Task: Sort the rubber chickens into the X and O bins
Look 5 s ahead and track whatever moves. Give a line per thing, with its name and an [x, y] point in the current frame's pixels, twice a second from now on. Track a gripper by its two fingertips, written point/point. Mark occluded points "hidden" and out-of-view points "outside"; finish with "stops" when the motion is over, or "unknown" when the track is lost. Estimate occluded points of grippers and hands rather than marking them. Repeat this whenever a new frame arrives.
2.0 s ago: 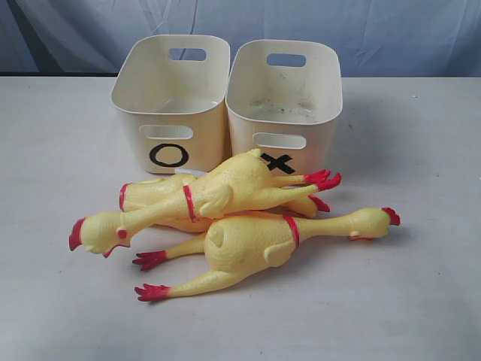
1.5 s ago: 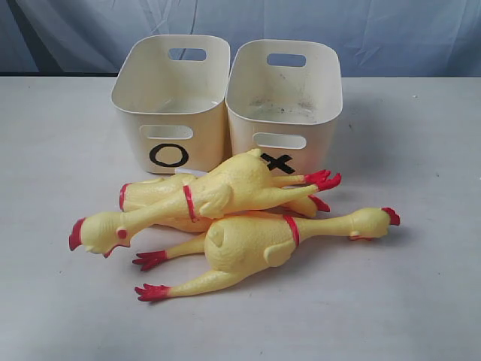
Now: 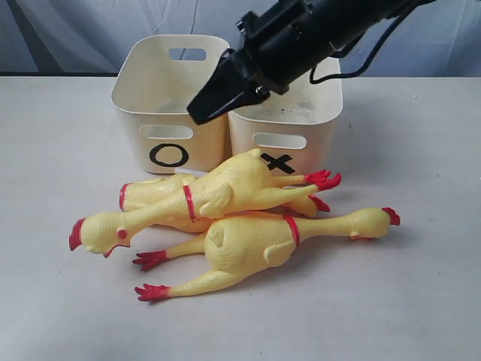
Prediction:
whole rubber chicken: [212, 199] [215, 199] [219, 200] [209, 186] [160, 95] [104, 15] [159, 36] [160, 41] [162, 57] [164, 73] [165, 79]
rubber chicken head with white tube: [268, 194] [269, 192] [270, 189] [271, 186] stops
cream bin marked X: [283, 110] [284, 109] [285, 109] [285, 108] [285, 108] [285, 108] [285, 108] [291, 108] [294, 107] [298, 106] [299, 106]
robot's right gripper: [192, 120]/[193, 120] [198, 216]/[198, 169] [256, 207]/[244, 155] [245, 212]/[231, 166] [181, 93]/[189, 35] outside [144, 30]/[186, 25] [150, 31]/[189, 17] [144, 48]/[189, 32] [203, 127]/[220, 94] [212, 263]/[216, 217]

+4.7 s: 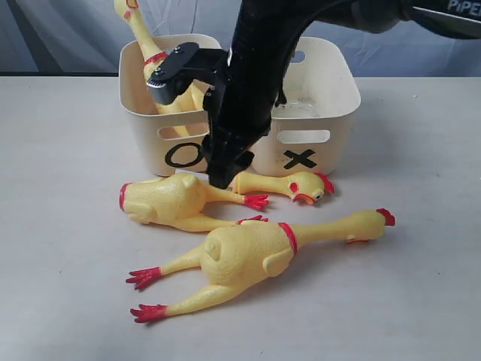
whole rubber chicken: [257, 256] [262, 259] [250, 232] [181, 97] [119, 12] [111, 18] [112, 42] [111, 63] [116, 62] stops
headless rubber chicken body: [185, 203] [185, 203] [185, 203] [185, 203] [185, 203] [185, 203] [185, 203] [185, 203] [185, 203] [185, 151] [184, 100]
robot's right gripper: [218, 183]/[231, 152] [240, 290]/[238, 236] [259, 293]/[257, 256] [189, 109]/[195, 63] outside outside [117, 22]/[148, 3] [121, 55]/[155, 25] [183, 185]/[196, 152] [166, 220]/[177, 192] [155, 188]/[162, 160]

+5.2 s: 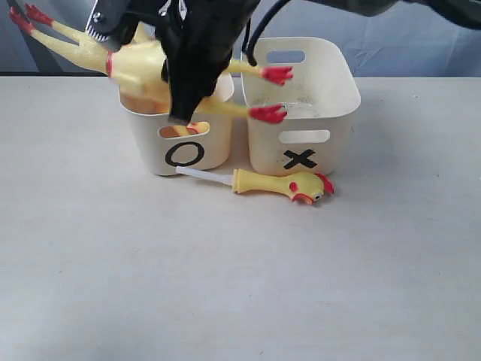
headless rubber chicken body: [184, 79] [278, 39] [288, 89] [273, 79] stops
rubber chicken head with white tube: [271, 184] [271, 184] [271, 184] [272, 185] [276, 191] [281, 197] [282, 134] [282, 54] [309, 98] [306, 97] [303, 97]
robot's right gripper: [179, 99]/[187, 70] [322, 47]/[318, 18] [336, 64]/[334, 13] [249, 134]/[270, 105] [258, 194]/[255, 159] [246, 207]/[247, 185] [189, 207]/[193, 179] outside [365, 21]/[366, 20] [457, 196]/[457, 196] outside

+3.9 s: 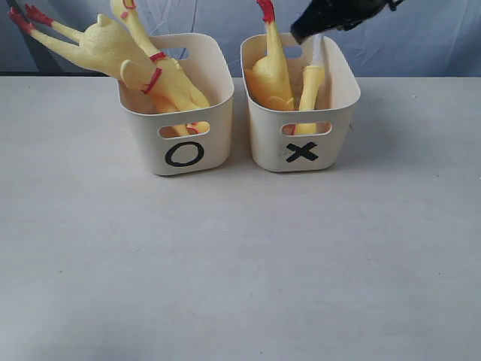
robot's right gripper: [336, 22]/[345, 15] [428, 167]/[428, 167] outside outside outside outside outside outside outside outside outside

